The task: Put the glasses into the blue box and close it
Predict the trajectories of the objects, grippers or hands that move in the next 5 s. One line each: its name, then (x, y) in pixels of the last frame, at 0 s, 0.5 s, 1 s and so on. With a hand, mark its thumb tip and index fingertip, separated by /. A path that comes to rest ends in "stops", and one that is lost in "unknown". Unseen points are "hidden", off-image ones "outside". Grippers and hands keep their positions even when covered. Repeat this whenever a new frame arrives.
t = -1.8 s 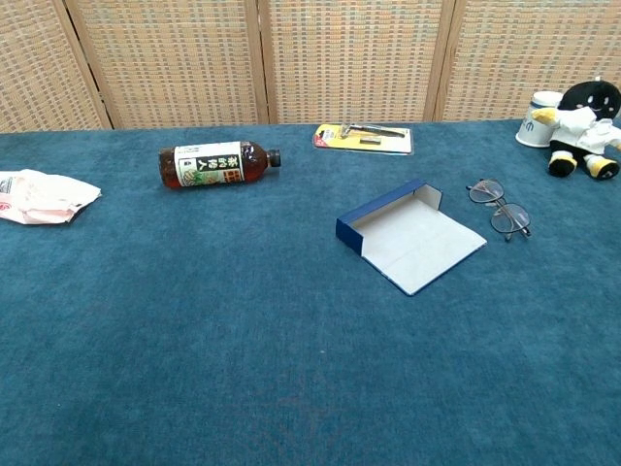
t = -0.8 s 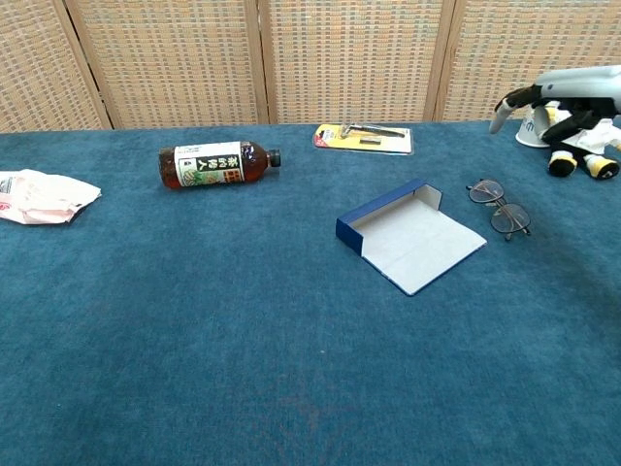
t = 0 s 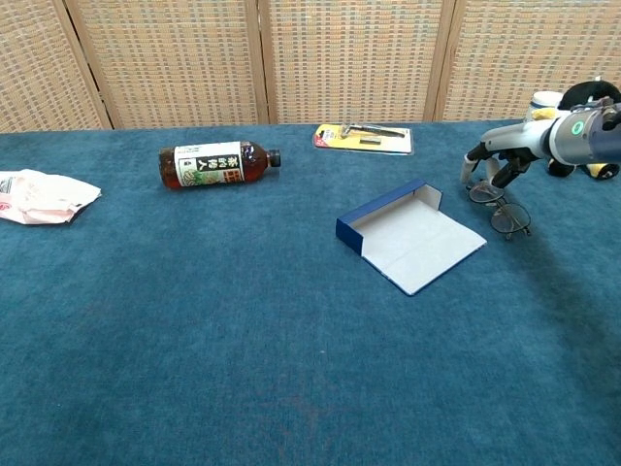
round dark-framed glasses: (499, 207) (500, 208) (506, 219) stops
silver robot hand: (491, 161)/(464, 182) (497, 167)/(471, 188) (545, 172)/(519, 198) (561, 180)/(526, 155) (536, 209)/(503, 173) (517, 216)/(496, 195) (515, 220)/(498, 203) (521, 215)/(505, 202) (521, 220)/(508, 207) (517, 223)/(509, 213) (508, 218)/(508, 212)

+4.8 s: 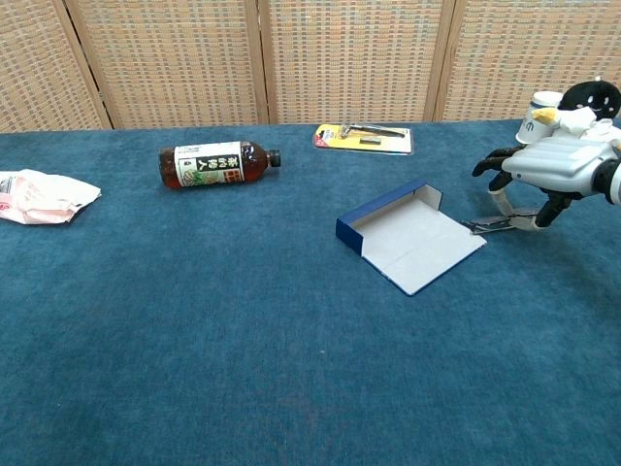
round dark-framed glasses: (506, 221) (510, 217) (506, 199) (464, 186) (425, 201) (434, 219) (422, 213) (419, 227) stops
silver robot hand: (511, 221)/(509, 215) (503, 213)/(506, 208) (503, 192)/(507, 187) (462, 182)/(464, 177) (427, 201)/(429, 196) (439, 215)/(439, 209) (426, 209)/(427, 203) (441, 207)/(351, 173) (429, 155)/(371, 150) (409, 150)/(377, 171) (408, 161)/(384, 185)

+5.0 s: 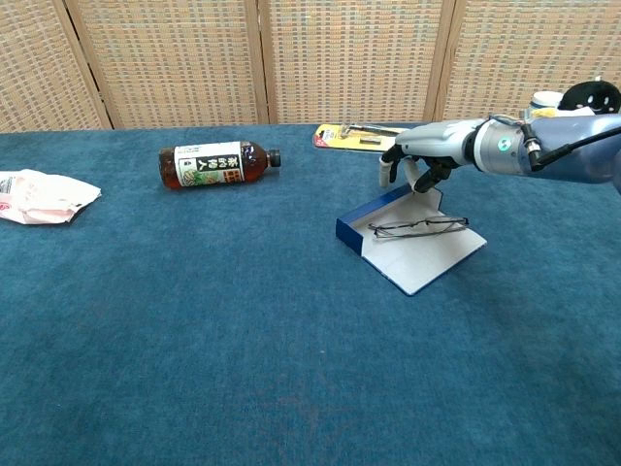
round dark-framed glasses: (419, 227) (447, 249) (457, 258) (458, 259) (457, 259) (451, 257) (435, 248) stops
blue box: (410, 235) (435, 254) (442, 259) stops
silver robot hand: (408, 161)/(384, 185) (454, 171)/(444, 206) (506, 179)/(467, 154) (537, 236)/(483, 160) (516, 270)/(463, 182) (500, 275)/(449, 189) (482, 255)/(441, 170) (487, 251)/(450, 171) (494, 283)/(458, 222) (472, 305)/(450, 262) (467, 316)/(445, 275)

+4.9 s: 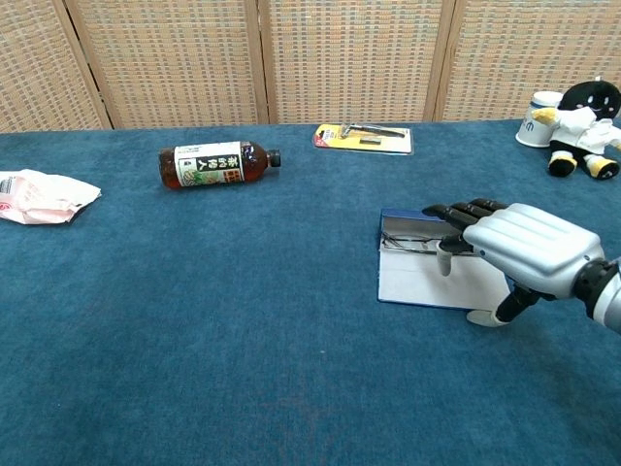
round dark-framed glasses: (434, 246) (434, 246) (428, 236) (422, 228) (421, 226) hidden (454, 299) hidden hidden hidden hidden
blue box: (443, 260) (443, 260) (437, 242) (432, 232) (433, 232) (444, 261) (462, 300) stops
silver robot hand: (468, 316)/(445, 274) (463, 316)/(445, 281) (457, 284)/(446, 270) (451, 271)/(442, 260) (455, 249)/(447, 246) (467, 241)/(459, 246) (484, 253)/(479, 264) (460, 250)/(457, 259) (456, 252)/(453, 261) (457, 264)/(419, 214) (463, 273)/(401, 177)

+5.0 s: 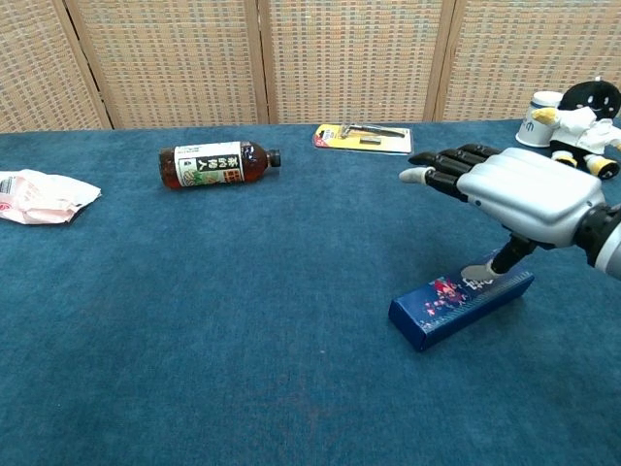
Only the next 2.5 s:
blue box: (460, 299) (460, 299) (460, 299) (472, 306) (479, 310) (479, 310)
silver robot hand: (463, 273)/(401, 177) (549, 308)/(448, 222) (528, 333)/(425, 258) (522, 329)/(423, 246) (560, 275)/(470, 194) (619, 197)/(542, 126)

